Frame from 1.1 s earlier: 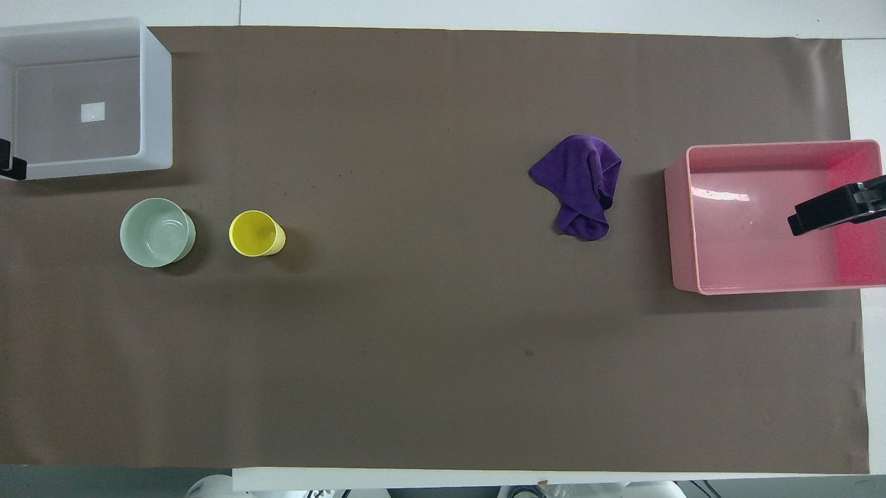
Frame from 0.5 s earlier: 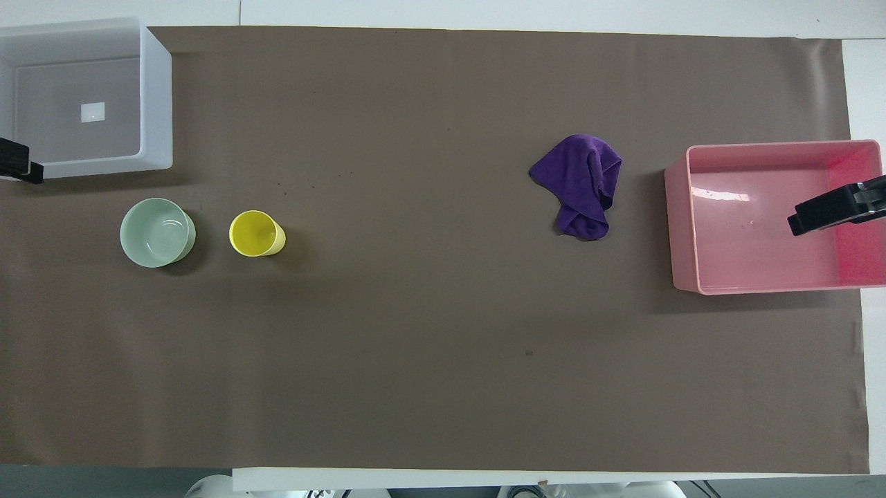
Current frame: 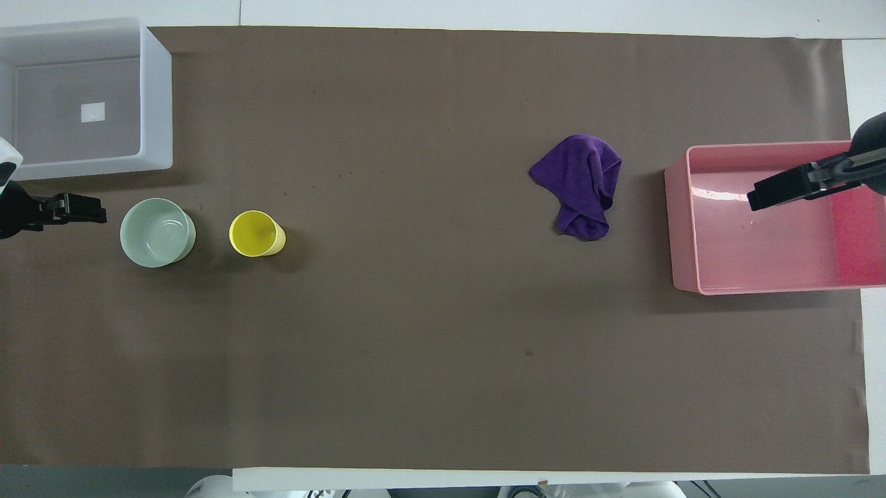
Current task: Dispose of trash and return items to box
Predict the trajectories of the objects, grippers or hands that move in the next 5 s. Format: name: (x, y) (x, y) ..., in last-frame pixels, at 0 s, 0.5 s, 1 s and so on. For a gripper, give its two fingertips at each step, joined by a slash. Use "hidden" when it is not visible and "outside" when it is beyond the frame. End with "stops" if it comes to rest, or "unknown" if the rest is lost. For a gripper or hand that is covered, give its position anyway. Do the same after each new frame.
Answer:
pale green bowl: (158, 232) (158, 232) (151, 229) (117, 199) (78, 132) (79, 93) (84, 96) stops
yellow cup: (256, 234) (256, 234) (256, 234) (256, 234) (256, 234) (256, 234) (256, 234) (256, 234) (256, 234) (241, 221) (155, 153)
purple cloth: (580, 184) (580, 184) (580, 184) (583, 183) (619, 177) (719, 181) (778, 209) (756, 228) (744, 232) stops
robot's left gripper: (97, 213)/(37, 222) (144, 223)/(94, 231) (130, 227)/(121, 229) (62, 212)/(60, 212) (30, 121)/(28, 121) (47, 97)/(44, 98) (35, 66)/outside (170, 162)/(107, 171) (255, 235)/(206, 241) (237, 237)/(232, 237) (117, 152)/(115, 152)
robot's right gripper: (826, 184)/(755, 200) (677, 151)/(623, 166) (621, 158)/(577, 171) (598, 173)/(585, 177) (619, 169)/(614, 170) (734, 171)/(729, 172) (812, 204)/(807, 205) (772, 227)/(767, 228) (784, 209)/(754, 216) (833, 189)/(773, 202) (829, 185)/(760, 196)

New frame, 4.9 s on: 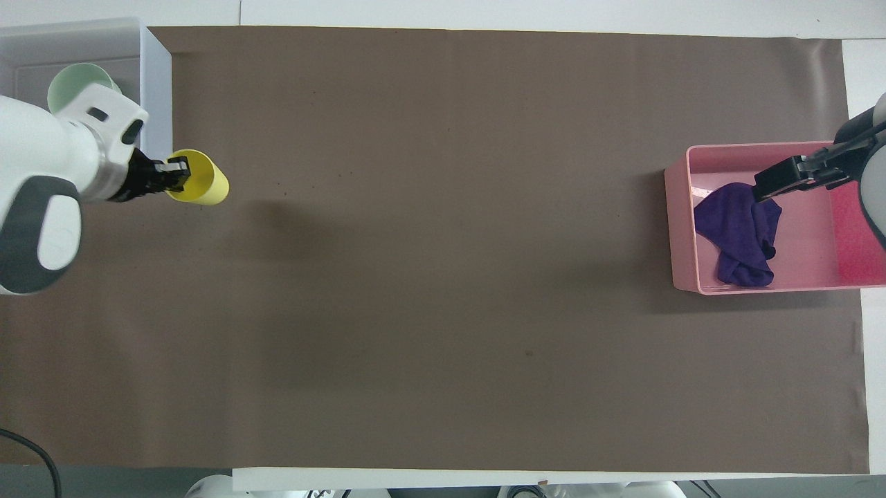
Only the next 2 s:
yellow cup: (197, 177) (43, 86) (80, 90) stops
robot's left gripper: (175, 184)/(172, 184) (18, 96)/(16, 97) (71, 90)/(57, 96) (82, 84)/(30, 103) (103, 129)/(41, 142)
robot's right gripper: (826, 183)/(760, 194) (862, 195)/(785, 205) (859, 205)/(782, 216) stops

